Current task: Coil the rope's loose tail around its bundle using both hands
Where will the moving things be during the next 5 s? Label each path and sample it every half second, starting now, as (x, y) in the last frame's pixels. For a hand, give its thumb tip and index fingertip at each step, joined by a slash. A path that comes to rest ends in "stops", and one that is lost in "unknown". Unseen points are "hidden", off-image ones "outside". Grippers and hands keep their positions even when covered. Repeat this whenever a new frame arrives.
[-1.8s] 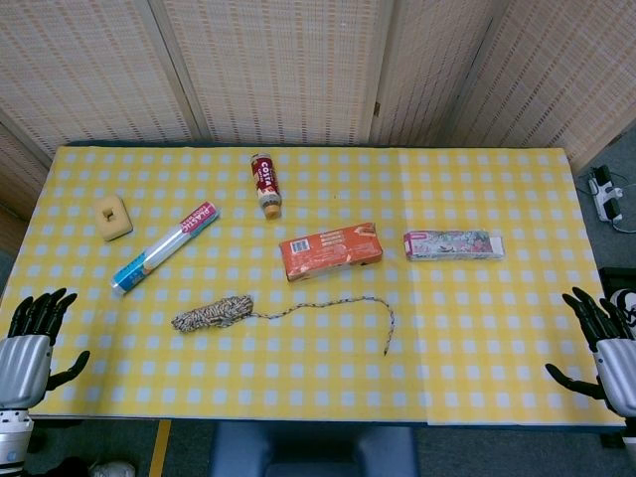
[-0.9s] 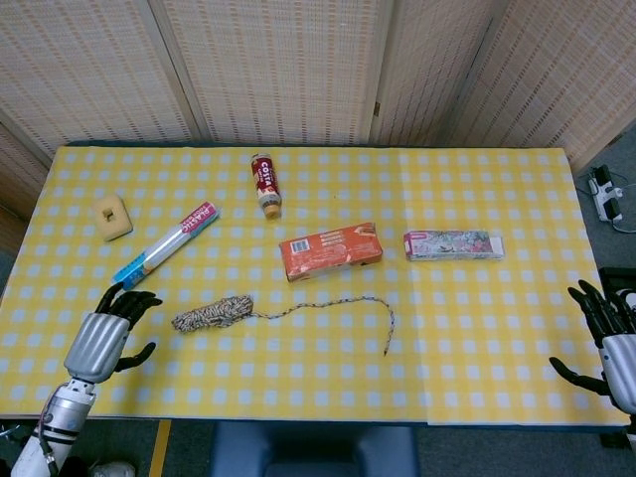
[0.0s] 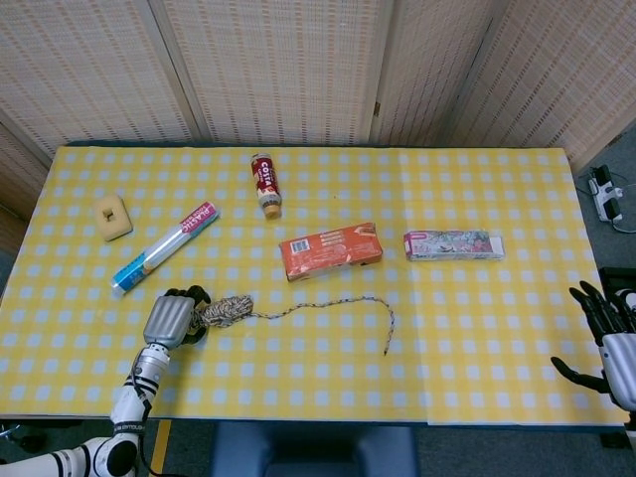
speckled rope bundle: (238, 313) (241, 312) (249, 309) (256, 313) (260, 317) stops
left robot hand: (204, 329)/(210, 303) (209, 328)/(210, 309) (218, 325)/(219, 308) (224, 330)/(226, 313) (229, 335)/(231, 317) (228, 337)/(230, 319) stops
right robot hand: (552, 358)/(570, 289) (550, 358)/(567, 288) (522, 356)/(523, 292) (460, 343)/(458, 299) (410, 331)/(406, 303) (394, 324)/(392, 297) (387, 321)/(386, 293) (404, 319)/(403, 290) (411, 318)/(411, 301) (413, 315)/(413, 307) (413, 313)/(414, 310)

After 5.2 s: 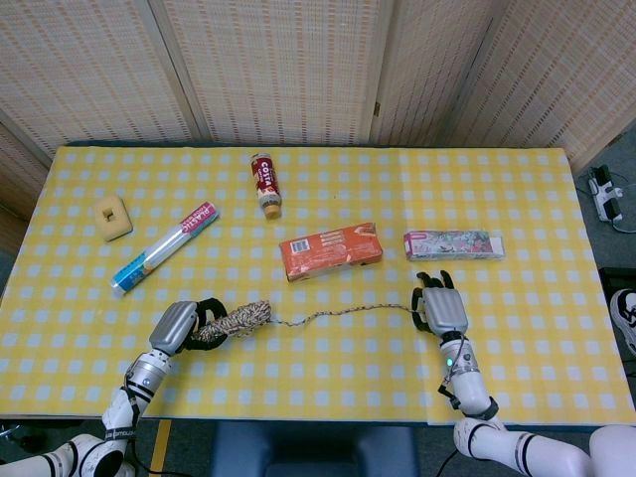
speckled rope bundle: (258, 318) (259, 311) (275, 304) (302, 315) (320, 327) (292, 282) (270, 257) (257, 250) (260, 271) (277, 302) (304, 319)
left robot hand: (226, 335)/(226, 319) (228, 328)/(228, 310) (253, 316)/(252, 299) (289, 327)/(290, 307) (303, 345)/(306, 321) (276, 308)/(278, 279) (251, 281)/(251, 250) (242, 267)/(237, 240) (248, 287)/(246, 264) (270, 318)/(271, 296) (287, 339)/(293, 313)
right robot hand: (413, 313)/(414, 310) (409, 311)/(410, 308) (366, 316)/(365, 312) (319, 310)/(316, 306) (327, 278)/(325, 273) (369, 293)/(367, 289) (380, 320)/(378, 316) (369, 352)/(367, 348) (333, 332)/(329, 328) (306, 294)/(302, 289) (319, 273)/(316, 269)

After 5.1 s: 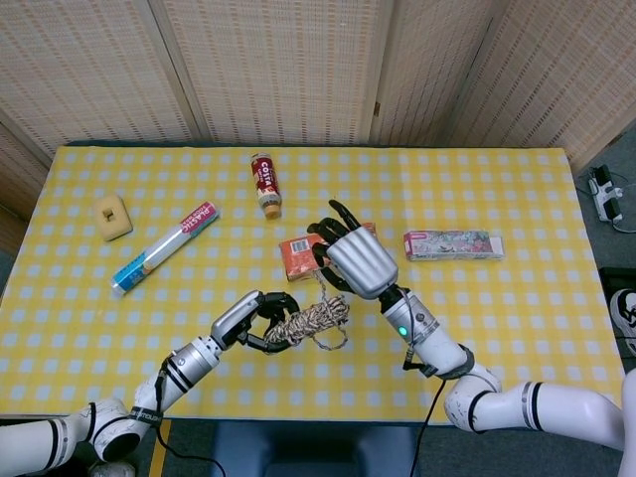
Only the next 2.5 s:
speckled rope bundle: (310, 321) (305, 307) (293, 286) (282, 271) (269, 260) (250, 253)
left robot hand: (290, 343)/(297, 316) (289, 329)/(296, 296) (280, 308)/(285, 274) (270, 292)/(271, 260) (254, 280)/(252, 252) (238, 275)/(234, 249)
right robot hand: (323, 270)/(321, 266) (337, 287)/(334, 283) (348, 309)/(344, 305) (354, 320)/(351, 316) (371, 318)/(356, 294) (437, 325)/(424, 278)

